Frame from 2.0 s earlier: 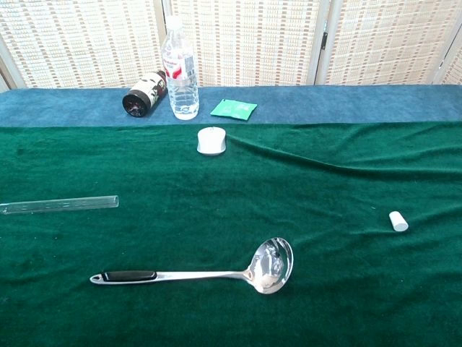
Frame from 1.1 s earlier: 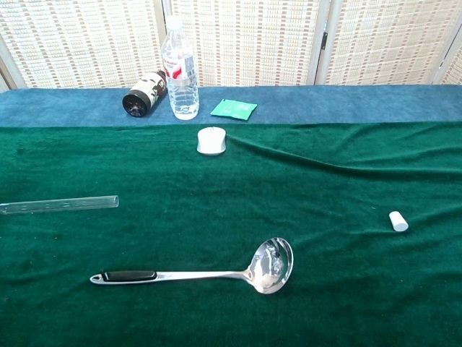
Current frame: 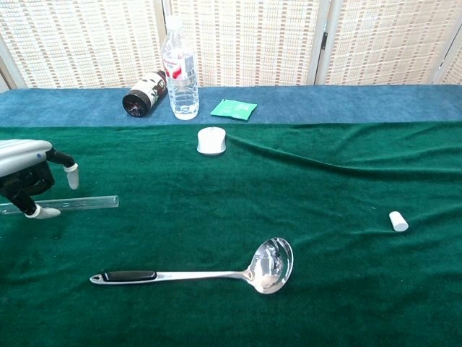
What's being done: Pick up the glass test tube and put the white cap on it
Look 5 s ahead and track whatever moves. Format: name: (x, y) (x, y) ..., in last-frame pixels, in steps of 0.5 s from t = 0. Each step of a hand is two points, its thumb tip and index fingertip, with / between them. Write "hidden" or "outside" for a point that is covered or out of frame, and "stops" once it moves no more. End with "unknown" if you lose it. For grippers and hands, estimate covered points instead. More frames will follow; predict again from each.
glass test tube: (58, 205) (58, 205) (58, 205) (58, 207) (68, 194) (61, 191) (55, 198) (55, 201) (53, 205) (51, 206) (51, 194)
small white cap: (398, 221) (398, 221) (398, 221) (398, 221) (398, 221) (398, 221) (398, 221) (398, 221) (389, 210) (388, 205) (387, 202)
left robot hand: (58, 213)/(74, 188) (64, 213)/(75, 194) (61, 212)/(68, 198) (64, 213)/(68, 201) (70, 200)/(74, 187) (61, 199)/(67, 184) (55, 206)/(61, 191) (54, 209)/(61, 194) (53, 212)/(59, 197) (52, 214)/(58, 199) (51, 202)/(57, 188)
right robot hand: outside outside outside outside outside (453, 204)/(414, 137) (431, 225)/(391, 158) (404, 229)/(366, 166) (388, 211)/(355, 150) (387, 202)/(356, 144) (397, 182)/(363, 117)

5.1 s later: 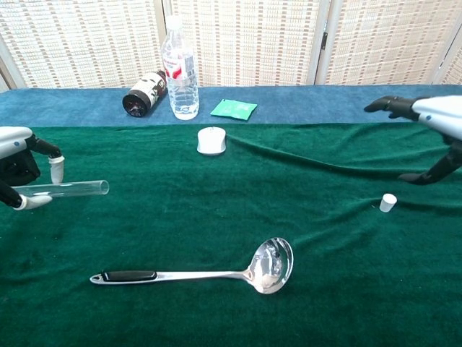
glass test tube: (51, 190) (49, 192) (49, 200) (48, 202) (45, 205) (44, 206) (53, 200) (88, 182) (131, 171) (157, 169) (163, 170)
small white cap: (388, 202) (388, 202) (388, 202) (388, 202) (388, 202) (388, 202) (377, 189) (321, 141) (250, 109) (216, 107) (208, 114)
left robot hand: (51, 198)/(57, 184) (48, 201)/(55, 186) (48, 207)/(55, 192) (48, 210)/(54, 195) (44, 213)/(51, 198) (43, 214)/(50, 200) (52, 208)/(59, 193) (86, 190)/(92, 175) (127, 181)/(133, 167) (152, 180)/(158, 165) (158, 181)/(163, 167)
right robot hand: (400, 177)/(365, 109) (424, 183)/(397, 152) (409, 205)/(392, 181) (397, 208)/(384, 191) (393, 210)/(382, 194) (390, 206)/(383, 195) (381, 193)/(373, 182) (327, 145)/(317, 131) (256, 112)/(245, 97) (222, 111)/(211, 95) (214, 117)/(203, 102)

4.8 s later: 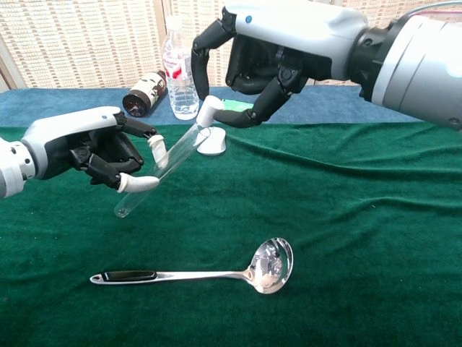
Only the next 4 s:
glass test tube: (162, 170) (163, 170) (164, 172) (160, 175) (156, 176) (152, 179) (128, 188) (123, 203) (132, 205)
small white cap: (209, 111) (206, 117) (201, 123) (198, 129) (198, 135) (196, 141) (195, 185) (184, 209) (188, 206)
left robot hand: (158, 181)/(163, 167) (159, 181)/(164, 167) (160, 181)/(165, 168) (160, 179)/(163, 167) (158, 179)/(160, 166) (152, 182)/(156, 169) (136, 192)/(141, 179) (134, 209)/(138, 196) (130, 198)/(145, 193)
right robot hand: (215, 115)/(204, 100) (211, 121)/(201, 106) (205, 127)/(194, 112) (203, 134)/(192, 121) (203, 140)/(192, 128) (204, 144)/(170, 95) (232, 114)/(186, 40) (301, 101)/(259, 30) (334, 103)/(297, 38)

